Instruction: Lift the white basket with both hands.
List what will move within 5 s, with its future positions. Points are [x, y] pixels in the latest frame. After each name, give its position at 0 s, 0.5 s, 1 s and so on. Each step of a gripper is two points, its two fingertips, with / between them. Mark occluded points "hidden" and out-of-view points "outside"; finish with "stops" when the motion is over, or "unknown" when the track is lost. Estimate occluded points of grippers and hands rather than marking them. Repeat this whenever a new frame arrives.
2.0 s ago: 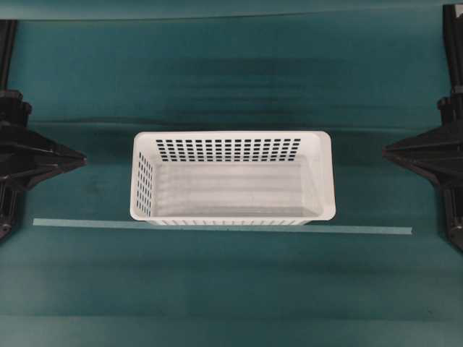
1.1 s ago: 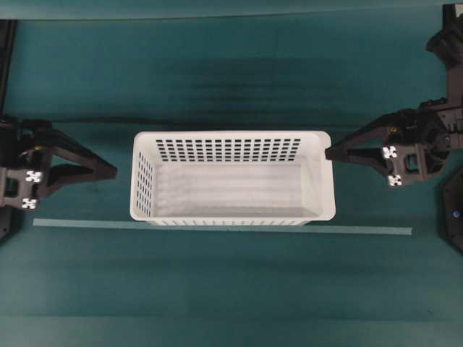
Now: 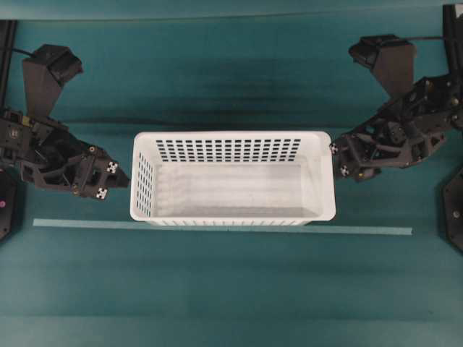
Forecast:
white plastic basket: [233, 178] [233, 178] [233, 178] [233, 178] [232, 177] [231, 177] [231, 176] [234, 165] [236, 151] [236, 135] [239, 118]
robot's left gripper: [134, 180]/[134, 180] [118, 177]/[140, 189] [126, 169]/[166, 184] [140, 174]/[180, 188] [143, 178]/[182, 192] [157, 183]/[165, 186] [156, 182]/[164, 185] [152, 170]/[160, 173] [146, 157]/[156, 160] [130, 144]/[140, 148] [128, 128]/[138, 131]
robot's right gripper: [327, 177]/[356, 167] [317, 171]/[359, 166] [312, 165]/[355, 162] [294, 178]/[337, 174] [289, 182]/[331, 179] [296, 180]/[313, 179] [299, 182]/[312, 182] [309, 172]/[323, 172] [319, 158]/[334, 158] [327, 140]/[344, 141] [333, 123]/[350, 124]

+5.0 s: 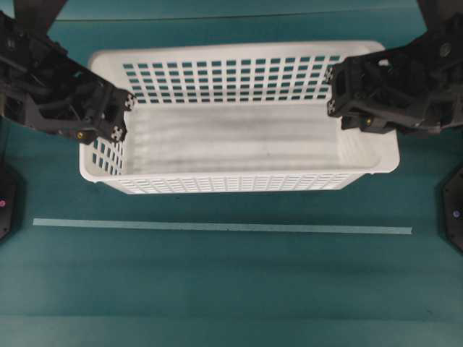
white plastic basket: [239, 118] [241, 106] [240, 107] [239, 143] [233, 169] [235, 175] [235, 176] [233, 175] [233, 177] [236, 183] [239, 187]
robot's left gripper: [128, 127]/[138, 130] [120, 113]/[131, 117] [121, 111]/[133, 115] [133, 150]/[143, 154] [136, 170]/[144, 173] [147, 178]/[154, 180] [156, 173]/[161, 175] [155, 173]/[161, 175] [155, 176]/[160, 177] [164, 176]/[168, 177] [166, 178]/[171, 180]
robot's right gripper: [333, 122]/[351, 124] [342, 113]/[359, 114] [341, 120]/[359, 121] [327, 155]/[342, 155] [312, 184]/[326, 184] [307, 192]/[320, 192] [307, 188]/[320, 189] [305, 187]/[317, 187] [303, 183]/[315, 183] [288, 183]/[321, 180] [281, 181]/[324, 178]

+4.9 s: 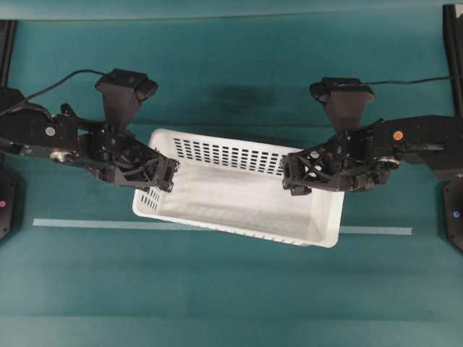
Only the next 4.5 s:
white plastic basket: [239, 188] [238, 181] [237, 179] stops
robot's left gripper: [167, 178]/[171, 180] [155, 179]/[181, 187] [150, 170]/[189, 184] [145, 155]/[181, 171] [124, 134]/[152, 152] [134, 106]/[144, 147] [124, 91]/[121, 157] [109, 91]/[102, 160] stops
robot's right gripper: [282, 183]/[324, 180] [276, 169]/[318, 164] [280, 168]/[322, 162] [304, 162]/[347, 157] [313, 140]/[350, 135] [320, 124]/[330, 94] [334, 159]/[335, 94] [341, 164]/[341, 96] stops

